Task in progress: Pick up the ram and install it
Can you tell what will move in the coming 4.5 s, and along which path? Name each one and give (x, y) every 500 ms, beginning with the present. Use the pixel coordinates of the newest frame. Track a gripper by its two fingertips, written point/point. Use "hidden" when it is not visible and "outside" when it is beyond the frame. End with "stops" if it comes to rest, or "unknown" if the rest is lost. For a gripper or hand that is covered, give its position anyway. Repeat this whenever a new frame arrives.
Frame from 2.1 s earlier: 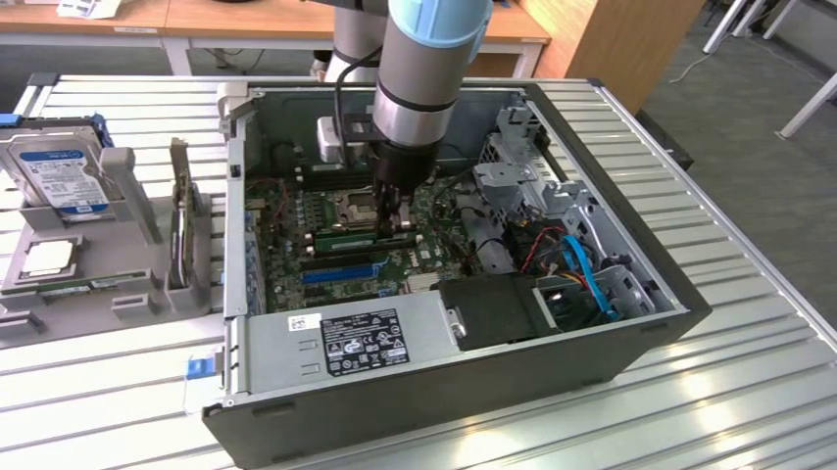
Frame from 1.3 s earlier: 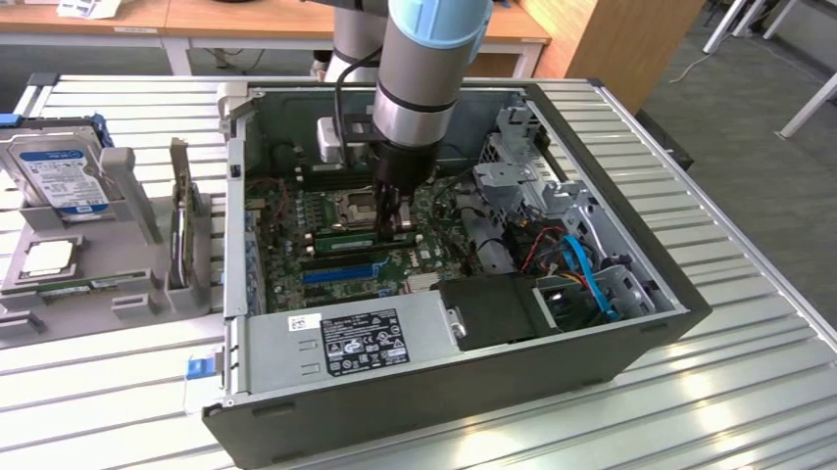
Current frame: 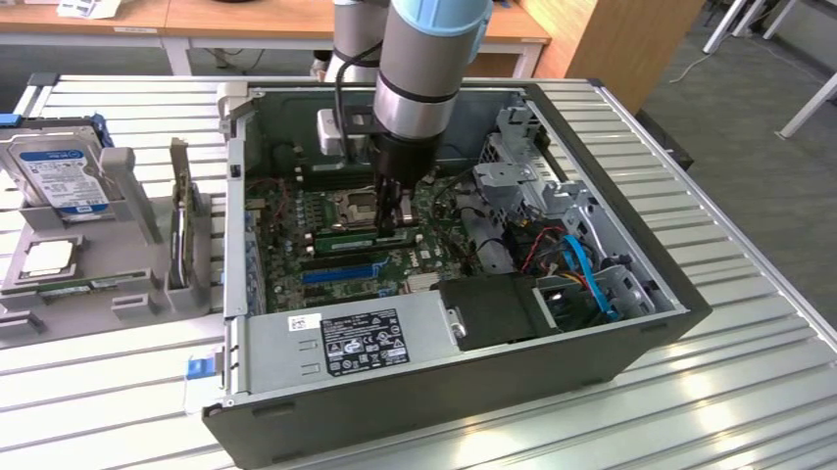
black gripper: (386, 236)/(383, 225) (387, 231)/(385, 219) (389, 225)/(386, 213) (391, 217)/(388, 206) (394, 209)/(390, 197) (395, 200)/(392, 190) (398, 192)/(394, 181) (400, 183)/(396, 172) (402, 175)/(398, 164) (403, 168)/(399, 158)

